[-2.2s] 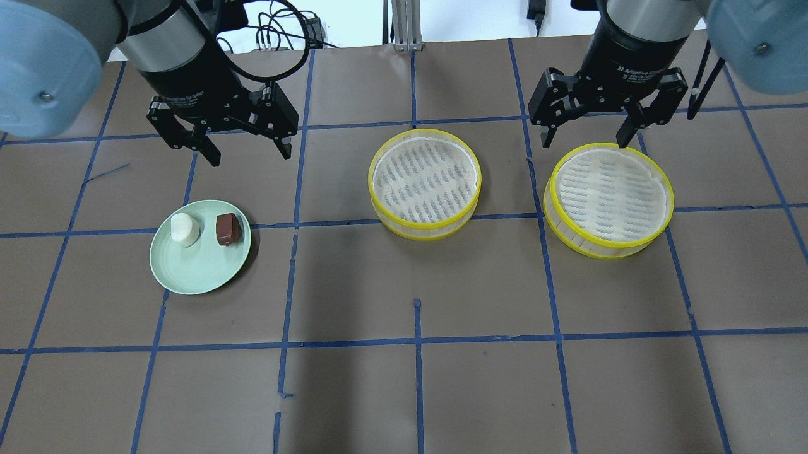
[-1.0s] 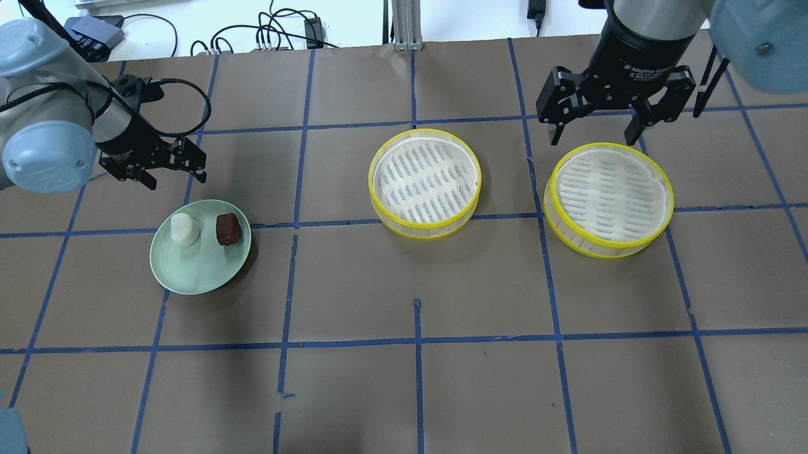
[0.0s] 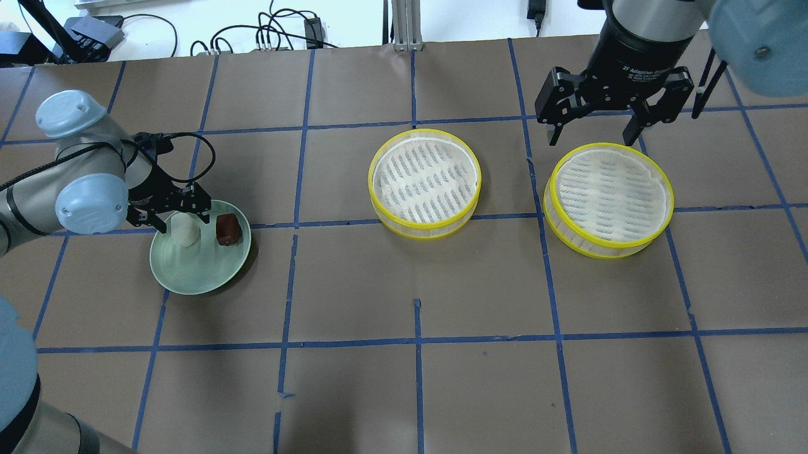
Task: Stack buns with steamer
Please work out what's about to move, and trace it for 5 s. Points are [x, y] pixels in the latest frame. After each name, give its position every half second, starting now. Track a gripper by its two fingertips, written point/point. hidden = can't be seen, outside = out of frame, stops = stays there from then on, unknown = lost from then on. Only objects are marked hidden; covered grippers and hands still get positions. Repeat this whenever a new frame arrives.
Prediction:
white bun: [184, 228] [181, 226] [176, 196] [296, 158] [400, 174] [427, 181] [431, 177] stops
robot's left gripper: [168, 229]/[207, 220] [177, 229]/[196, 224] [171, 191]/[175, 190] [291, 154]/[294, 153] [400, 171]/[405, 169] [417, 183]/[433, 176] [407, 178]/[446, 160] [399, 172]/[442, 154] [341, 162]/[385, 147] [235, 178]/[281, 170] [196, 211]/[240, 203]
robot's right gripper: [553, 140]/[623, 141] [553, 143]/[623, 143] [560, 149]/[628, 149] [628, 154]/[695, 157] [665, 169]/[724, 174] [668, 180]/[719, 183] [655, 187]/[702, 188] [653, 191]/[695, 191] [655, 196]/[684, 196] [666, 197]/[670, 197] [676, 186]/[680, 186]

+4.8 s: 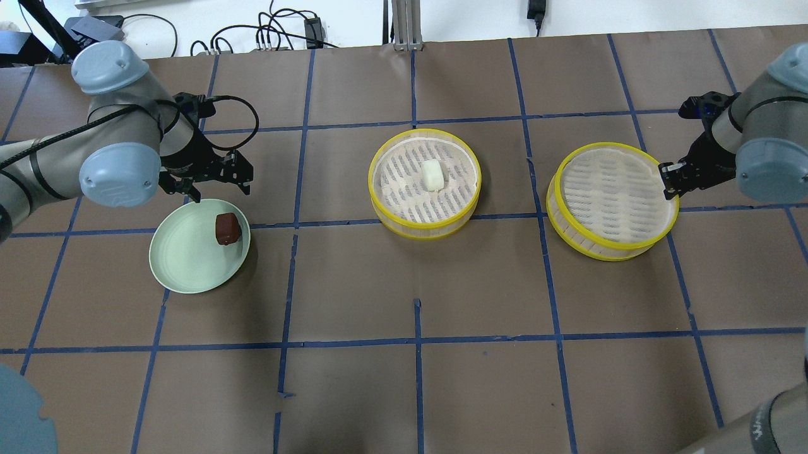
brown bun: [229, 228] [229, 228] [226, 229] [222, 226] [221, 210] [229, 187] [237, 182] stops
yellow-rimmed steamer tray: [612, 201] [625, 180] [562, 164] [489, 163] [440, 166] [426, 168] [423, 162] [424, 165] stops
robot's left gripper: [202, 199]/[247, 191] [194, 225]/[236, 216] [204, 230]/[240, 222] [221, 227]/[230, 226] [215, 209]/[219, 208] [233, 180]/[237, 179] stops
robot's right gripper: [669, 194]/[673, 194] [687, 173]/[691, 173] [626, 159]/[630, 159] [546, 162]/[551, 163] [496, 175]/[501, 176] [485, 169]/[489, 169] stops

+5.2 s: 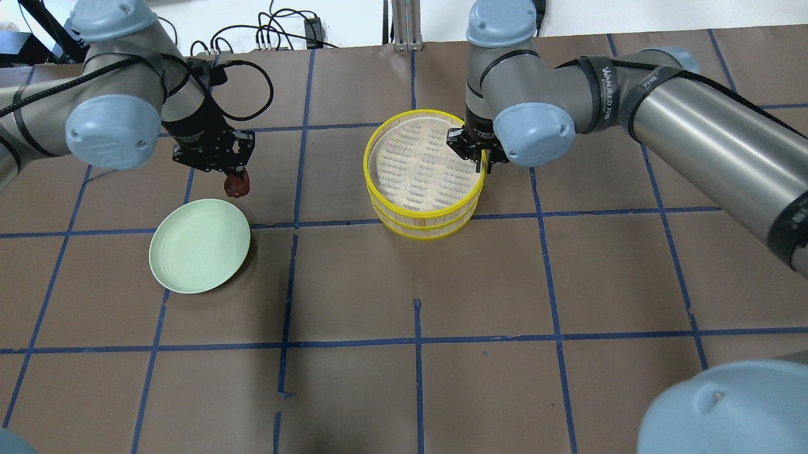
brown bun: [237, 182] [256, 174] [297, 157] [336, 145] [366, 149] [397, 153] [418, 162] stops
robot's left gripper: [237, 179]/[241, 178] [237, 176]/[241, 175] [264, 151]/[268, 150] [352, 141]/[356, 139] [417, 159]/[423, 158] [412, 155]/[447, 143] [406, 150]/[454, 134] [385, 138]/[435, 121] [257, 133]/[315, 122] [211, 164]/[274, 159] [213, 171]/[277, 166]
robot's right gripper: [482, 168]/[488, 168] [470, 160]/[500, 164] [505, 130]/[550, 136] [575, 142]/[644, 149] [574, 139]/[643, 147] [573, 138]/[642, 147] [572, 137]/[641, 146] [574, 137]/[644, 144] [556, 145]/[626, 148] [547, 149]/[617, 152] [545, 149]/[616, 152]

